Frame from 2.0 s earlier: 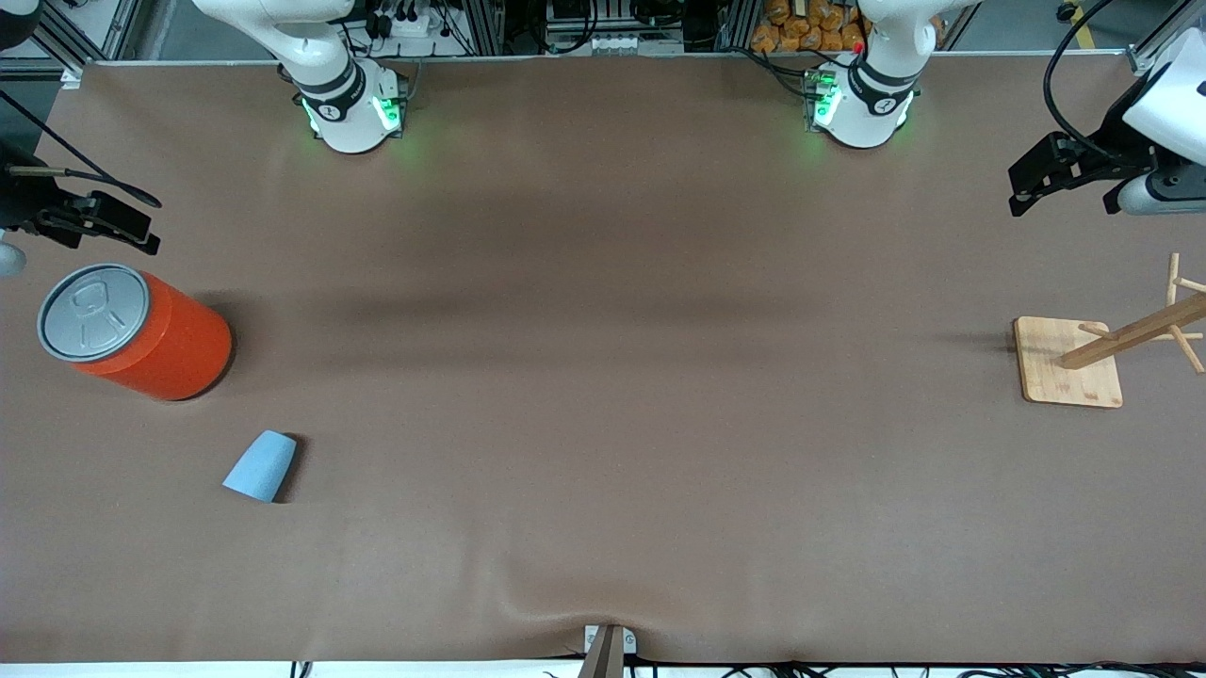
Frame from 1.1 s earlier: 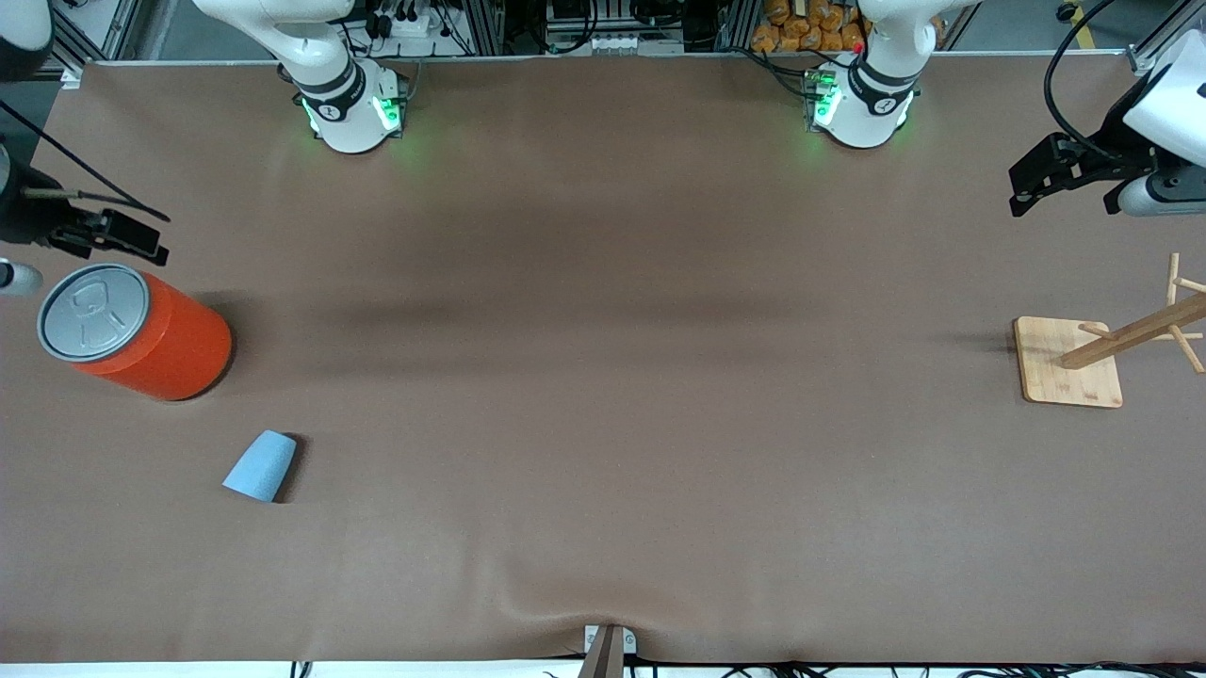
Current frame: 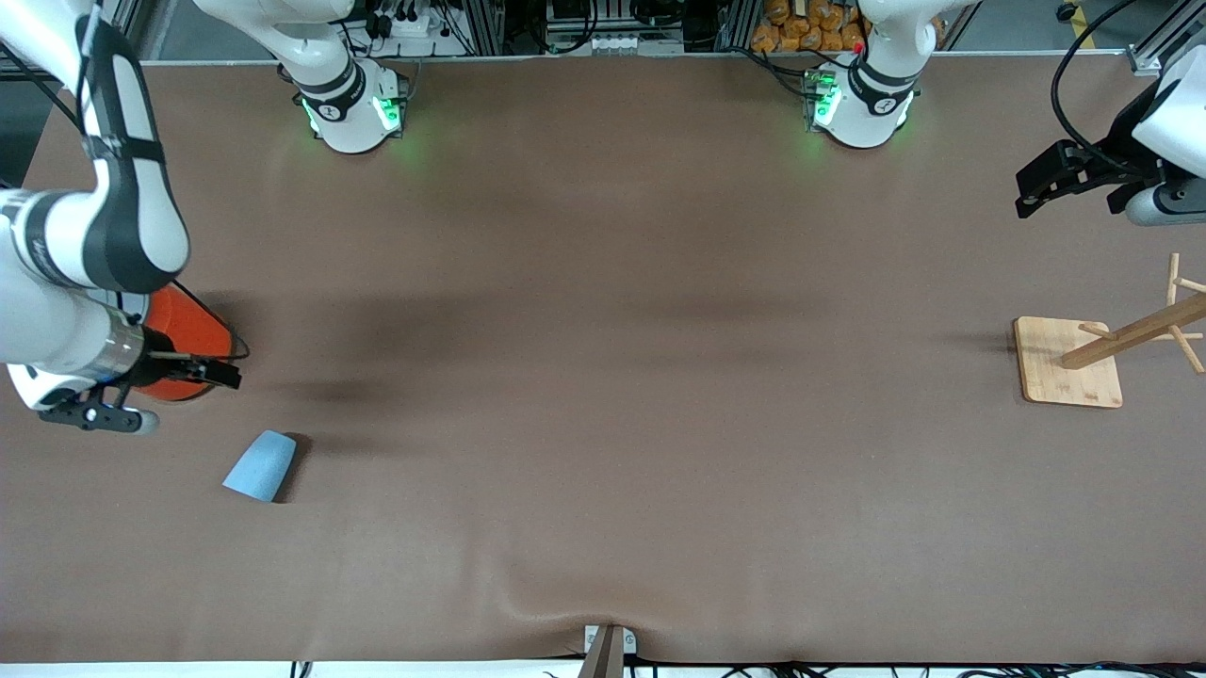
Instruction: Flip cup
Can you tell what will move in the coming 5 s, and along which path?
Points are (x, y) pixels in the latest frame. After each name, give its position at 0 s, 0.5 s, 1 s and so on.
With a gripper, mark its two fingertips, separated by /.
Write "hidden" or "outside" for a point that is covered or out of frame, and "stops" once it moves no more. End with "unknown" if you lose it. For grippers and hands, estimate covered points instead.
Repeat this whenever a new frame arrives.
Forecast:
blue cup: (262, 465) (262, 465) (262, 465) (262, 465) (261, 466) (256, 469) (252, 473) (279, 468) (350, 454) (421, 439) (526, 390)
robot's right gripper: (178, 374)/(234, 381) (220, 408)/(271, 415) (231, 443)/(279, 451) (237, 461)/(285, 469) (237, 463)/(284, 471) (239, 468)/(278, 471) (228, 472)/(271, 465) (225, 470)/(271, 457) (280, 473)/(325, 452) (365, 462)/(401, 429) (517, 401)/(531, 361)

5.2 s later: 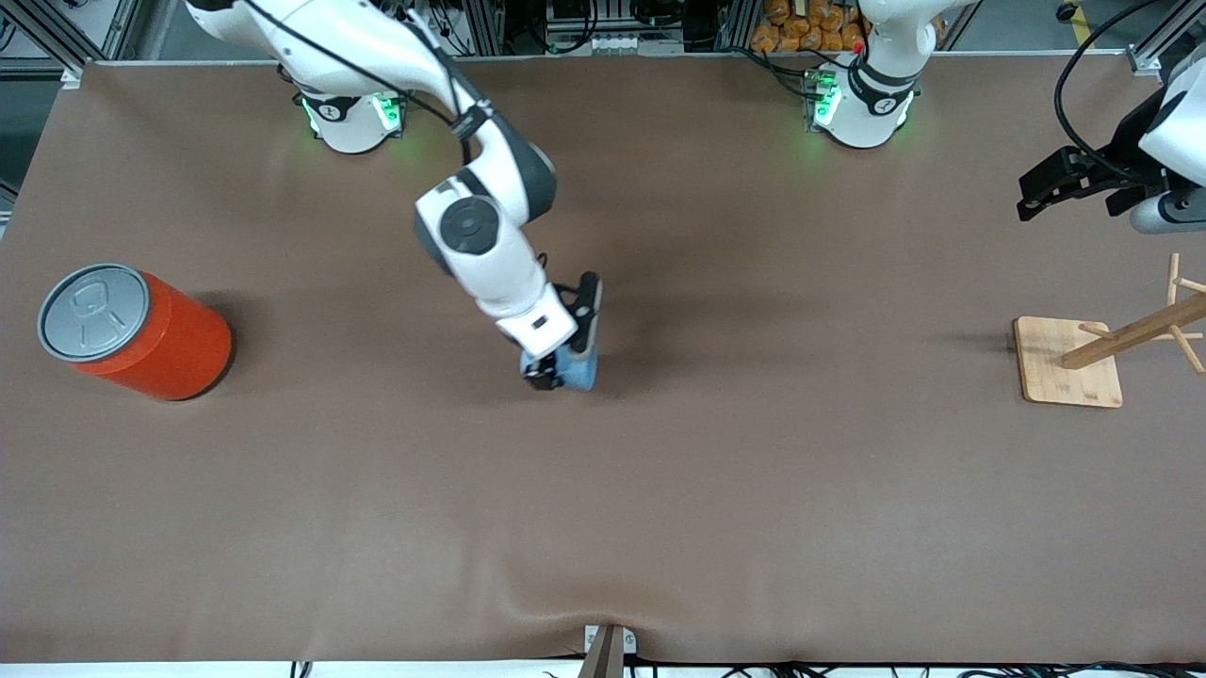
blue cup: (565, 367) (624, 325) (626, 335) stops
robot's left gripper: (1024, 215)/(1105, 209) (1028, 215)/(1109, 209) (1028, 215)/(1109, 209) (1019, 214)/(1101, 209) (1010, 213)/(1089, 210) (975, 214)/(1047, 215) (914, 236)/(981, 241) (825, 271)/(879, 278) (739, 301)/(783, 308) (678, 321)/(714, 320) (645, 325)/(674, 317)
robot's right gripper: (557, 382)/(564, 342) (632, 339)/(626, 304) (631, 351)/(624, 317) (625, 360)/(618, 318) (620, 355)/(619, 310) (582, 342)/(604, 297) (483, 386)/(529, 356) (321, 424)/(381, 408) (191, 389)/(255, 385) (120, 351)/(185, 351) (115, 328)/(174, 334)

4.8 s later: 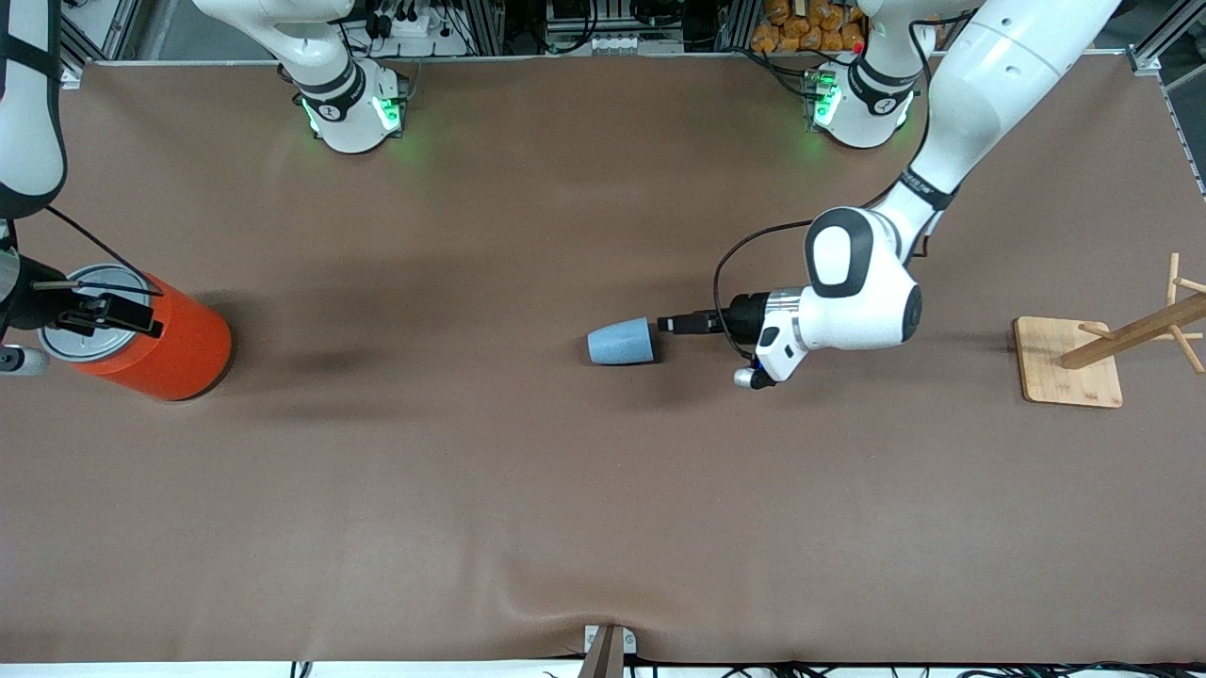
blue cup: (622, 341) (622, 341) (622, 341) (623, 351) (625, 362) (674, 373) (829, 385) (919, 385) (933, 378) (906, 374) (889, 373)
robot's left gripper: (658, 325)/(689, 319) (626, 328)/(654, 316) (621, 339)/(647, 327) (606, 351)/(627, 341) (609, 362)/(611, 361) (661, 387)/(663, 386) (823, 393)/(825, 392) (912, 391)/(915, 390) (918, 382)/(922, 381) (887, 375)/(890, 374) (869, 372)/(872, 371)
robot's right gripper: (96, 329)/(158, 331) (129, 328)/(188, 336) (96, 300)/(158, 308) (64, 245)/(131, 252) (41, 212)/(112, 218) (51, 203)/(127, 208) (45, 205)/(121, 209) (44, 207)/(120, 211) (44, 226)/(120, 230) stops

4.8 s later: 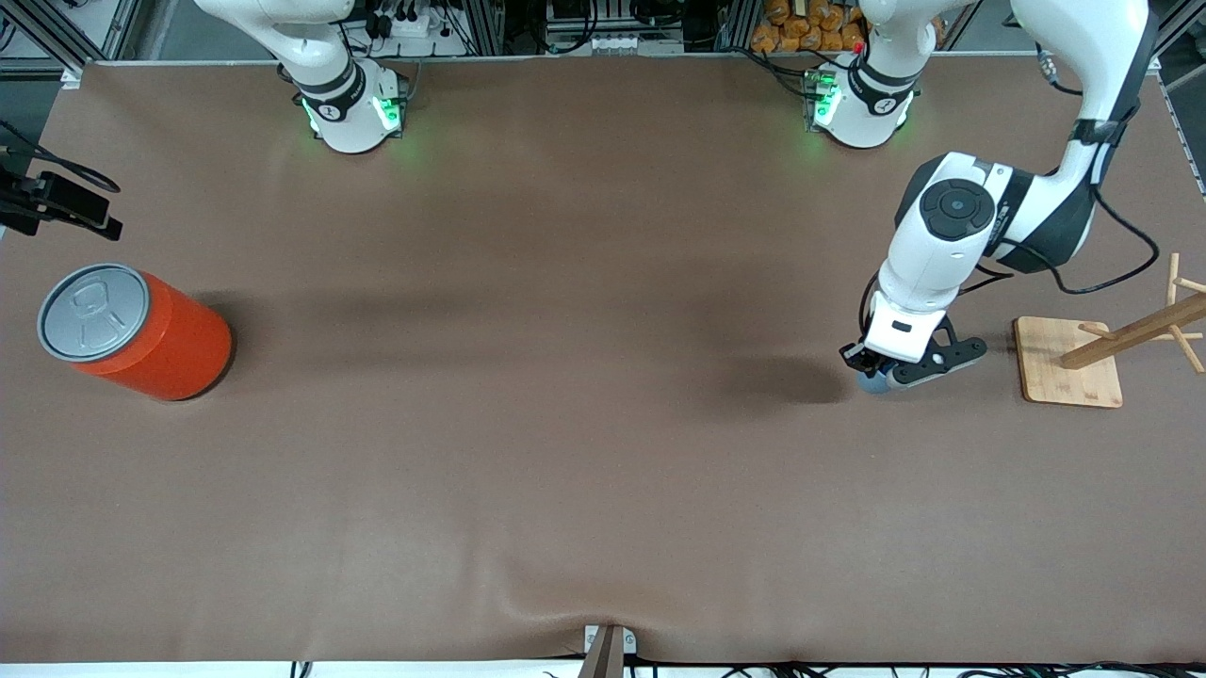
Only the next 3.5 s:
robot's left gripper: (869, 373)/(872, 372) (880, 378)/(886, 375) (909, 401)/(955, 378) (913, 360)/(982, 336) (947, 309)/(1028, 302) (1001, 262)/(1082, 263) (981, 194)/(1058, 193) (993, 157)/(1070, 154)

